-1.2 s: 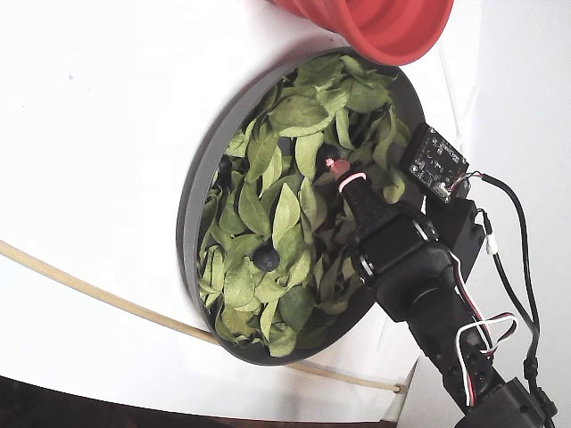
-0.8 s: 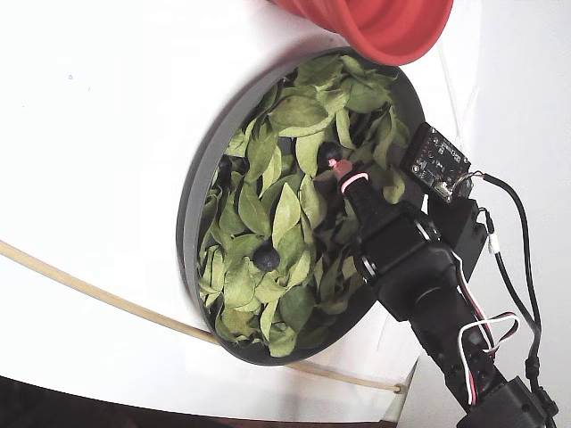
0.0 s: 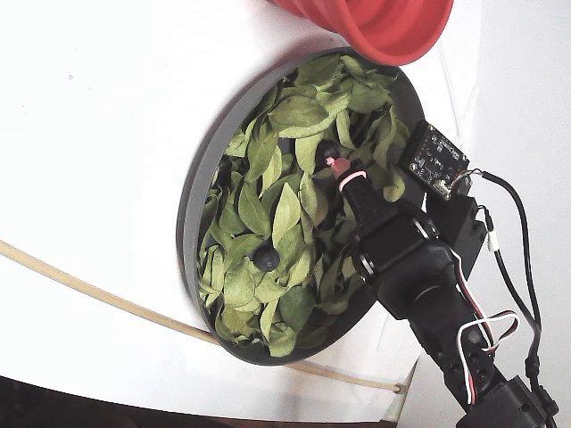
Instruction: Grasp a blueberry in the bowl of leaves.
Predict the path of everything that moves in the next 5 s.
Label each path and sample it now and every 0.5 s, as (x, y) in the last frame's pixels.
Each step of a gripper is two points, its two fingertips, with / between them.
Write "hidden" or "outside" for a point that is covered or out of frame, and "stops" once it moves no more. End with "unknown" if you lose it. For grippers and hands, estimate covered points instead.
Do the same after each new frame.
gripper: (358, 186)/(349, 172) (367, 184)/(358, 171) (370, 174)/(361, 161) (366, 171)/(356, 158) (346, 176)/(336, 162) (350, 168)/(341, 152) (346, 155)/(337, 138) (339, 156)/(330, 139) (337, 157)/(330, 145) (337, 157)/(333, 151) (338, 161)/(334, 155)

